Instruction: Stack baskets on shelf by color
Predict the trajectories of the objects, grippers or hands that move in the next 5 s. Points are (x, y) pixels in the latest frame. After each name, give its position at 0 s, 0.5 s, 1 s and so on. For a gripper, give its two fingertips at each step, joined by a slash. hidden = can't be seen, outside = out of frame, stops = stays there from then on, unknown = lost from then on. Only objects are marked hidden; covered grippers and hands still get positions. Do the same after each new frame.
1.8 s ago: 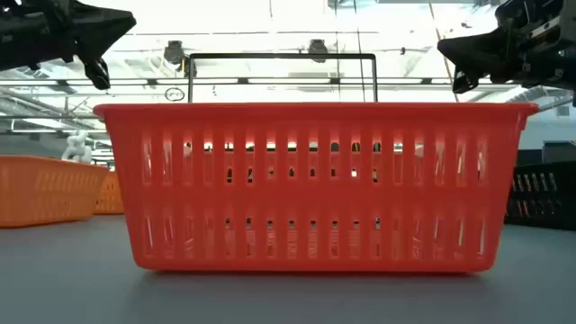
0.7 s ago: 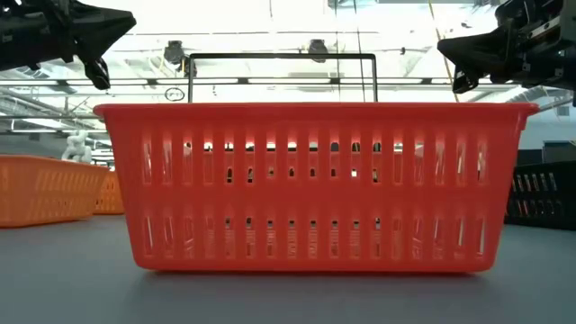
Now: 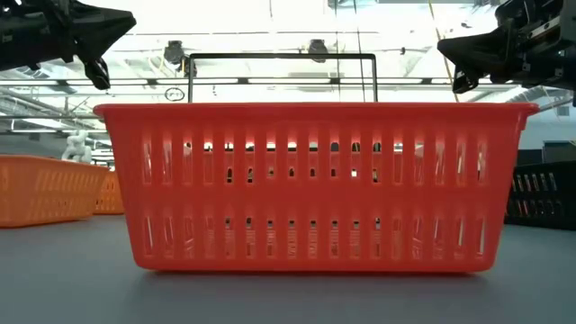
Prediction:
robot's left gripper: (134, 18)/(132, 14) (134, 18)/(132, 14) (134, 18)/(132, 14) (134, 18)/(132, 14) (134, 18)/(132, 14) (134, 18)/(131, 13) (134, 18)/(132, 14) (135, 20)/(134, 17) (151, 58)/(152, 56) (166, 74)/(167, 72) (179, 55)/(179, 52)
robot's right gripper: (436, 64)/(436, 64) (436, 64)/(436, 64) (436, 64)/(436, 64) (436, 64)/(436, 64) (436, 64)/(436, 64) (436, 52)/(436, 52) (420, 101)/(420, 101) (419, 111)/(419, 111) (420, 69)/(419, 71) (397, 67)/(399, 74) (389, 94)/(390, 96)

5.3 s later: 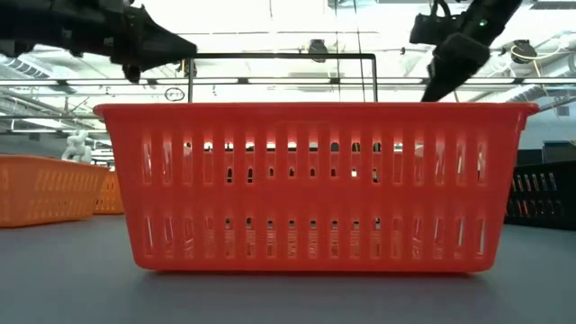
small orange basket: hidden hidden hidden hidden hidden hidden hidden hidden hidden (353, 75) (297, 128)
robot's left gripper: (198, 49)/(198, 47) (214, 64)/(216, 63) (210, 93)/(212, 92) (210, 91)/(212, 91) (211, 88)/(213, 87) (211, 89)/(213, 89) (211, 89)/(213, 89) (209, 94)/(211, 93) (210, 93)/(212, 93) (211, 89)/(213, 89) (211, 87)/(213, 87)
robot's right gripper: (421, 112)/(420, 112) (510, 142)/(500, 142) (493, 157)/(498, 152) (515, 181)/(523, 176) (490, 165)/(498, 162) (490, 171)/(498, 169) (490, 171)/(498, 169) (495, 187)/(504, 184) (485, 183)/(485, 183) (374, 92)/(374, 92) (323, 141)/(323, 142)

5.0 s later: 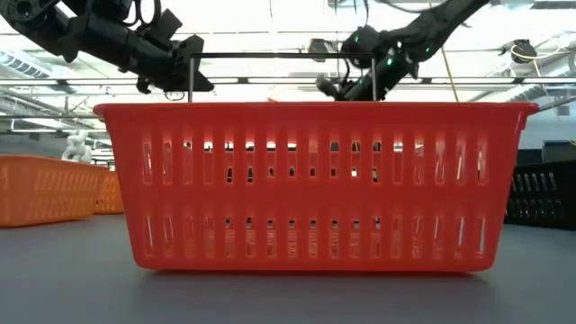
small orange basket: (297, 128) (293, 151) (293, 160) (293, 166) (292, 171) stops
robot's right gripper: (323, 141)/(323, 142) (324, 165)/(324, 165) (320, 164)/(323, 166) (316, 147)/(325, 154) (317, 110)/(318, 110) (311, 143)/(309, 140) (312, 153)/(311, 151) (314, 155)/(313, 154) (309, 158)/(309, 157) (302, 153)/(303, 153) (304, 149)/(304, 148)

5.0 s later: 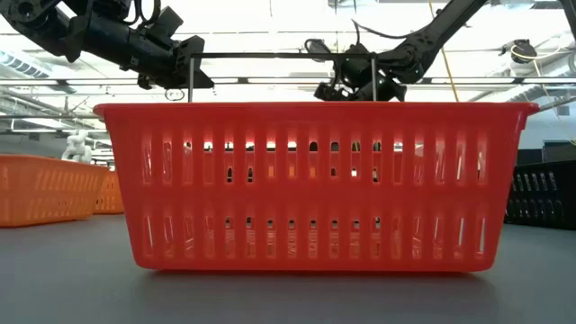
robot's right gripper: (304, 149)/(304, 148) (341, 130)/(343, 130) (434, 152)/(442, 148) (448, 182)/(458, 179) (448, 181)/(455, 179) (449, 185)/(455, 183) (399, 164)/(406, 165) (387, 179)/(396, 179) (416, 163)/(426, 160) (451, 183)/(461, 179) (450, 191)/(458, 189)

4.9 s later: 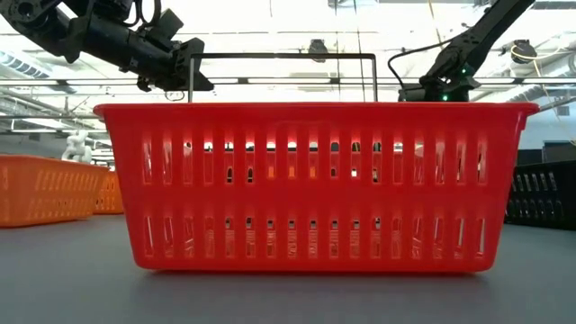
robot's left gripper: (211, 86)/(213, 85) (211, 86)/(213, 85) (211, 86)/(213, 85) (211, 84)/(213, 84) (211, 86)/(213, 86) (211, 86)/(213, 86) (230, 73)/(230, 73) (239, 101)/(238, 101) (236, 115)/(236, 115) (237, 135)/(237, 135) (251, 149)/(251, 149)
robot's right gripper: (452, 189)/(461, 186) (446, 179)/(447, 179) (420, 127)/(421, 127) (340, 143)/(341, 144) (324, 153)/(325, 154) (322, 149)/(331, 156) (327, 125)/(330, 127) (336, 132)/(336, 132) (338, 135)/(338, 135) (336, 127)/(336, 127) (337, 134)/(337, 134)

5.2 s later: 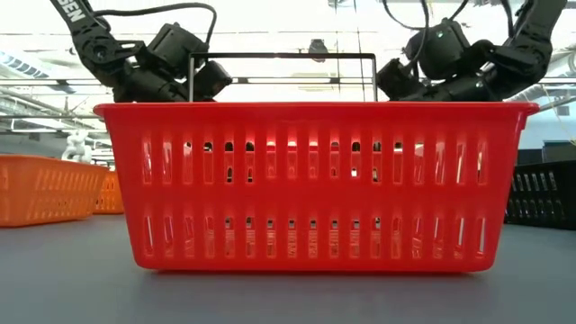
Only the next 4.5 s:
robot's left gripper: (253, 149)/(253, 149) (254, 148)/(254, 148) (259, 138)/(259, 138) (261, 134)/(261, 135) (260, 137)/(260, 137) (258, 142)/(257, 142) (262, 132)/(262, 132) (259, 139)/(258, 140) stops
robot's right gripper: (337, 149)/(337, 149) (333, 141)/(333, 141) (337, 149)/(337, 149) (333, 162)/(333, 162) (320, 163)/(320, 163) (345, 160)/(345, 160) (334, 161)/(334, 161) (327, 152)/(327, 152) (328, 151)/(328, 151) (331, 155)/(331, 155)

